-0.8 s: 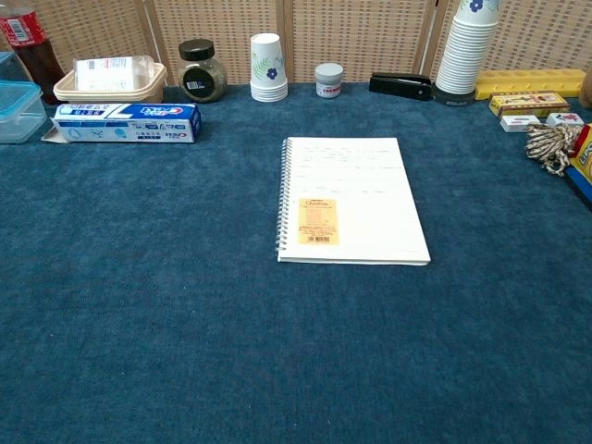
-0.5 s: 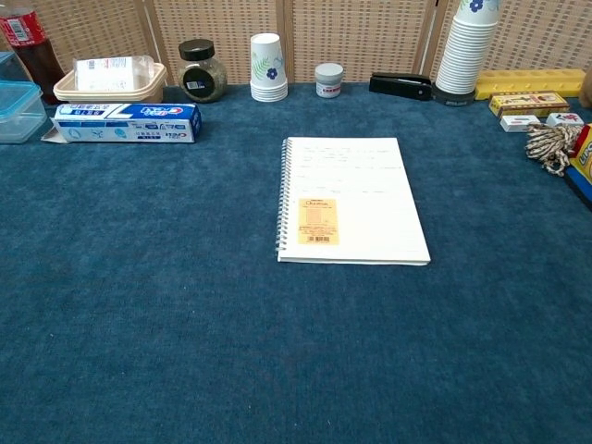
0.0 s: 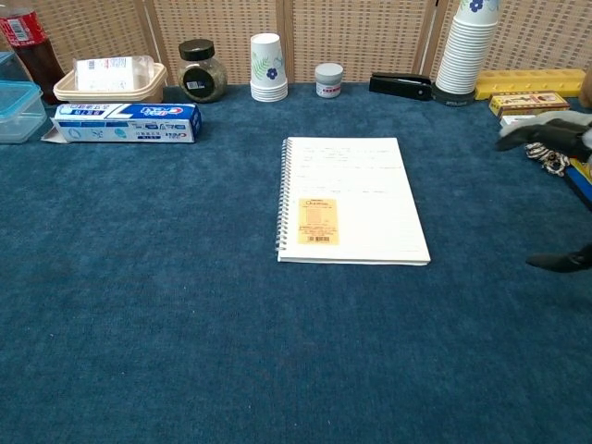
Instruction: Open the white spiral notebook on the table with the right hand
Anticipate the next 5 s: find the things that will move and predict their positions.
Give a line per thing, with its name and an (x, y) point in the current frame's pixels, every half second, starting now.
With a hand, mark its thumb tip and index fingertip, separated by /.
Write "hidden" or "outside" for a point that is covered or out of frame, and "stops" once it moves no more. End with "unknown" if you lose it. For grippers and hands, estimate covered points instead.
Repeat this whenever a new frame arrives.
white spiral notebook: (348, 199) (348, 199) (344, 195) (339, 191) (320, 174) (309, 166) (295, 163) (272, 159) (243, 160) (237, 161) (237, 161)
silver robot hand: (528, 261)/(498, 146) (420, 265)/(389, 171) (413, 256)/(382, 163) (406, 246)/(375, 155) (371, 198)/(349, 100) (342, 174)/(318, 76) (296, 156)/(264, 56) (225, 135)/(186, 26) (186, 144)/(143, 37) (225, 150)/(185, 46) (319, 177)/(282, 73)

